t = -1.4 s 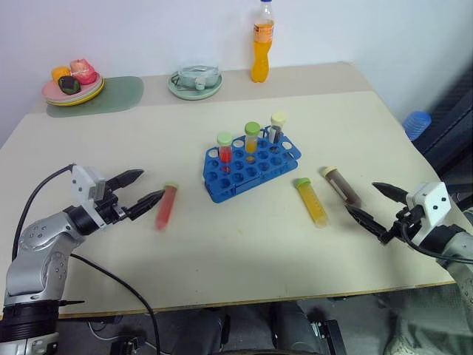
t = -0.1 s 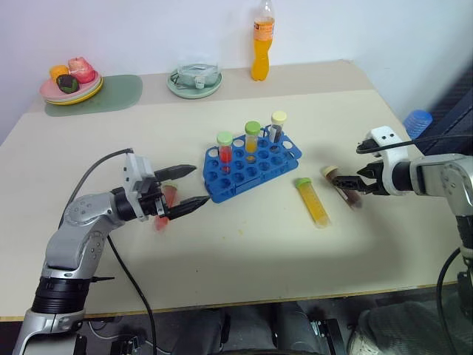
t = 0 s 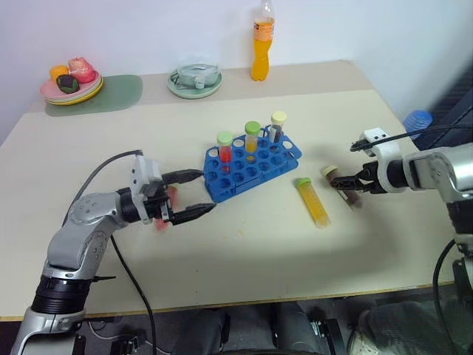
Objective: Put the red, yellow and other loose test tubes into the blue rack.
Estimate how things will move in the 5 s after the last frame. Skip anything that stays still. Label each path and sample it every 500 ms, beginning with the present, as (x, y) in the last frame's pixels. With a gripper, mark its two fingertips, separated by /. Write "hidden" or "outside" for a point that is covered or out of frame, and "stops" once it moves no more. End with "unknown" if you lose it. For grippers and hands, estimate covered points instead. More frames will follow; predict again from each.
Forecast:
brown test tube with cream cap: (342, 187) (341, 170) (339, 154) (312, 130) (287, 137) (282, 136) (282, 134) (284, 133) (284, 135) (295, 133) (337, 166)
yellow test tube with green cap: (312, 202) (311, 202) (309, 201) (310, 202) (307, 202) (305, 201) (304, 201) (304, 201) (301, 202) (302, 201) (310, 202)
red test tube with pale green cap: (166, 206) (164, 207) (163, 208) (164, 207) (160, 210) (159, 211) (159, 211) (159, 211) (157, 212) (156, 212) (163, 208)
left gripper: (204, 173)/(217, 204) (205, 173)/(218, 204) (206, 173)/(219, 205) (206, 162)/(220, 193) (205, 152)/(221, 180) (204, 151)/(221, 180) (204, 151)/(221, 180) (203, 151)/(221, 178) (205, 150)/(223, 177) (208, 149)/(227, 176) (216, 150)/(234, 178)
right gripper: (330, 183)/(338, 179) (328, 168)/(338, 161) (325, 153)/(338, 143) (299, 126)/(316, 116) (278, 129)/(293, 123) (273, 127)/(289, 122) (274, 124)/(290, 120) (276, 122)/(292, 120) (277, 124)/(293, 123) (285, 124)/(302, 121) (323, 161)/(338, 153)

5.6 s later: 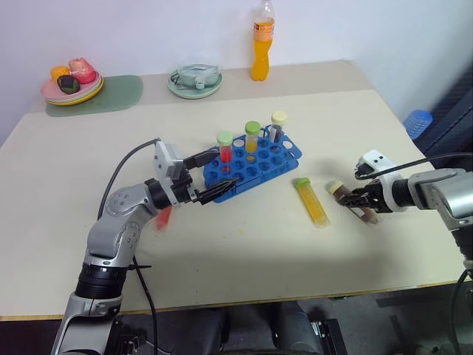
brown test tube with cream cap: (353, 203) (352, 204) (350, 206) (347, 198) (343, 189) (318, 160) (292, 138) (288, 136) (285, 141) (285, 148) (288, 148)
left gripper: (220, 152)/(239, 179) (222, 153)/(241, 179) (224, 154)/(242, 180) (224, 154)/(242, 180) (224, 154)/(242, 180) (221, 152)/(240, 177) (215, 149)/(235, 174) (207, 157)/(226, 179) (204, 157)/(224, 180) (206, 157)/(226, 180) (211, 159)/(230, 182)
right gripper: (338, 202)/(351, 192) (339, 206)/(356, 194) (340, 209)/(360, 194) (336, 199)/(353, 187) (332, 190)/(345, 180) (308, 158)/(322, 151) (284, 132)/(298, 131) (279, 130)/(293, 129) (274, 137)/(291, 133) (268, 149)/(294, 133) (279, 170)/(299, 157)

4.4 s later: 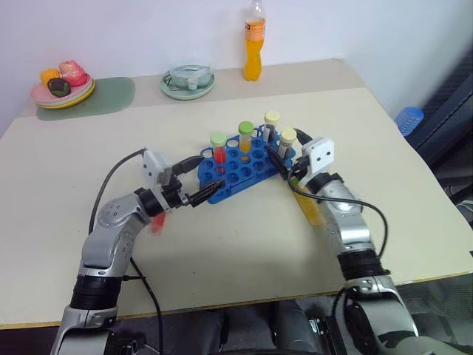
yellow test tube with green cap: (307, 203) (308, 202) (310, 202) (312, 203) (292, 184) (257, 141) (255, 144) (256, 146) (259, 147) (260, 150) (259, 154)
left gripper: (205, 157)/(225, 180) (210, 158)/(229, 182) (215, 160)/(233, 183) (216, 164)/(234, 188) (215, 164)/(231, 190) (208, 160)/(225, 184) (203, 160)/(220, 185) (199, 165)/(216, 190) stops
right gripper: (266, 145)/(293, 128) (277, 166)/(298, 152) (288, 186)/(302, 177) (295, 195)/(306, 187) (278, 180)/(289, 169) (245, 130)/(265, 121) (245, 134)/(263, 128) (246, 136)/(264, 131) (250, 138)/(268, 133) (249, 142)/(268, 134) (246, 149)/(267, 136)

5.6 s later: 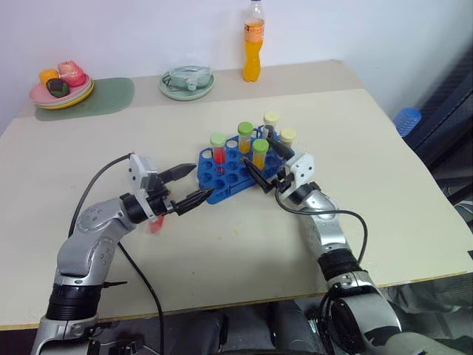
brown test tube with cream cap: (284, 148) (287, 148) (290, 148) (291, 148) (294, 149) stops
yellow test tube with green cap: (259, 159) (261, 159) (265, 159) (265, 159) (268, 159) stops
red test tube with pale green cap: (160, 210) (162, 209) (165, 207) (165, 206) (164, 205) (163, 204) (171, 199) (205, 148) (245, 159) (248, 163) (242, 171)
left gripper: (197, 165)/(214, 189) (181, 165)/(193, 179) (167, 168)/(172, 174) (169, 183)/(174, 189) (164, 186)/(175, 188) (160, 188)/(176, 188) (176, 182)/(183, 187) (205, 132)/(219, 138) (246, 145)/(260, 156) (248, 150)/(261, 160) (240, 150)/(268, 176)
right gripper: (242, 157)/(267, 138) (261, 175)/(281, 150) (276, 189)/(291, 157) (279, 187)/(293, 153) (282, 204)/(292, 168) (284, 219)/(291, 180) (285, 219)/(293, 180) (287, 212)/(298, 175) (295, 212)/(308, 175) (299, 209)/(316, 173) (297, 208)/(313, 172)

